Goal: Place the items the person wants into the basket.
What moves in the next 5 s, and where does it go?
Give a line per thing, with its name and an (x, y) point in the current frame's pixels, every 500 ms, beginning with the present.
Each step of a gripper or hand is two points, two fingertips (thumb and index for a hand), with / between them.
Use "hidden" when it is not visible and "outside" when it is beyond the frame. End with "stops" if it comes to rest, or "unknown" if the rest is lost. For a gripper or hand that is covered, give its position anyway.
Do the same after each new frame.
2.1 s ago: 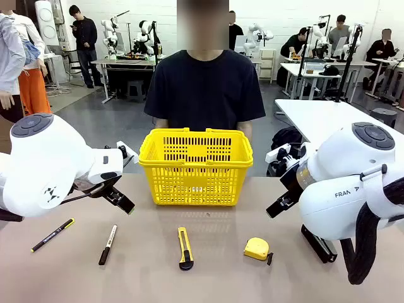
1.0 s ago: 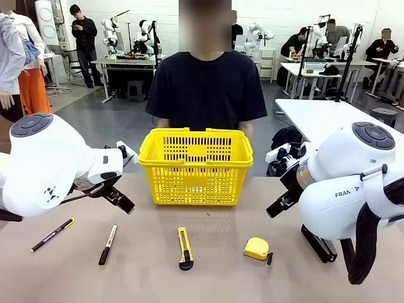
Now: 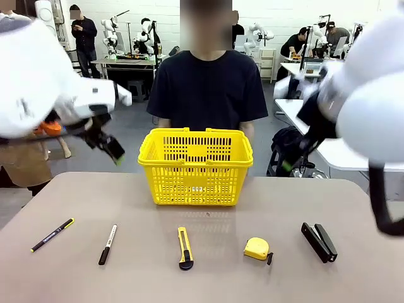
hand on the left: outside outside outside outside outside outside outside (148, 133)/(141, 140) (122, 92)/(112, 95) (121, 155)/(116, 179) (117, 158)/(111, 182)
robot's left gripper: (120, 163)/(97, 148) (118, 112)/(93, 100) (118, 118)/(94, 105) (78, 103)/(75, 100) outside outside outside stops
robot's right gripper: (311, 149)/(286, 167) (320, 98)/(292, 114) (322, 92)/(293, 109) (346, 89)/(337, 95) outside outside outside outside stops

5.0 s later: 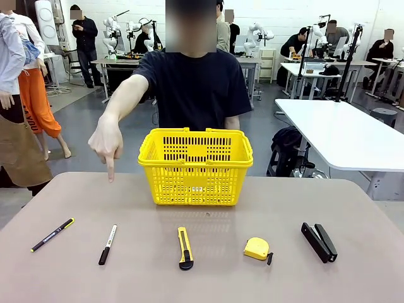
robot's left gripper: outside (0, 93)/(4, 98) (77, 161)/(58, 157) (86, 174)/(64, 164) (89, 176)/(65, 165) (90, 177)/(66, 167) (99, 214)/(69, 203) (112, 218)/(80, 214) (114, 233)/(82, 233) (118, 244)/(88, 245) (121, 245)/(92, 243)

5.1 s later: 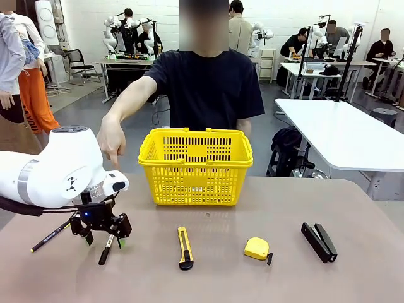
white marker with black cap: (108, 245) (108, 245) (106, 245) (106, 245) (105, 195) (104, 147) (105, 137) (105, 138) (129, 139) (169, 143) (179, 147)
hand on the left: (121, 155)/(117, 179) (121, 154)/(118, 178) (120, 154)/(117, 176) (112, 143)/(107, 154) outside outside outside outside outside outside outside
robot's left gripper: (121, 246)/(92, 243) (108, 248)/(106, 248) (113, 247)/(102, 245) (110, 246)/(106, 246) (111, 218)/(107, 218) (108, 138)/(104, 137) (108, 139)/(104, 139) (109, 139)/(104, 139) (135, 137)/(132, 136) (174, 145)/(174, 144) (180, 152)/(181, 150)

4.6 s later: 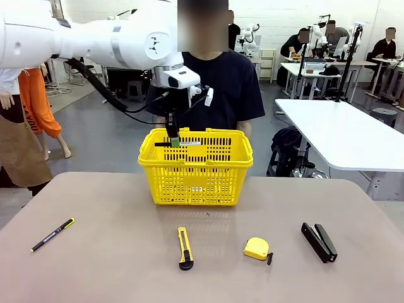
white marker with black cap: (177, 144) (179, 147) (181, 151) (183, 154) (183, 156) (183, 163) (185, 188) (184, 186) stops
robot's left gripper: (176, 146)/(176, 144) (181, 153)/(182, 151) (180, 157)/(181, 155) (181, 156)/(182, 154) (181, 156)/(182, 154) (181, 163)/(181, 161) (180, 169)/(183, 154) (180, 168)/(183, 155) (180, 167)/(183, 151) (166, 125)/(167, 109) (113, 120)/(113, 99)

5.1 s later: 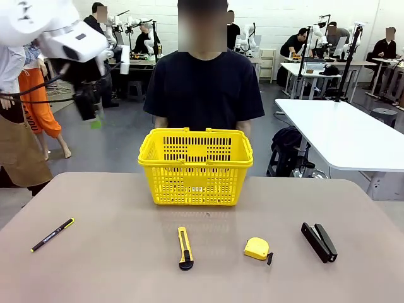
hand on the right: outside outside outside outside outside outside outside outside (207, 101)/(206, 102) (192, 126)/(191, 138) (191, 167)/(186, 188)
robot's left gripper: (101, 124)/(101, 103) (91, 134)/(90, 112) (87, 131)/(86, 109) (30, 71)/(28, 54) outside outside outside outside stops

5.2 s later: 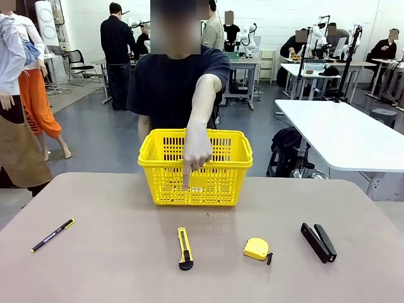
hand on the right: (190, 167)/(186, 189) (194, 166)/(190, 189) (196, 163)/(192, 185) (199, 160)/(193, 181) (201, 157)/(194, 177) (201, 155)/(194, 175) (201, 153)/(194, 172) (202, 151)/(195, 171) (203, 151)/(197, 171) (218, 137)/(216, 153) (254, 104)/(261, 108)
robot's left gripper: outside outside (54, 94)/(44, 86) (116, 156)/(90, 151) (123, 173)/(95, 166) (125, 172)/(96, 166) (149, 196)/(117, 188) (180, 243)/(144, 236) (191, 256)/(157, 252) (197, 245)/(165, 244) (199, 245)/(167, 243)

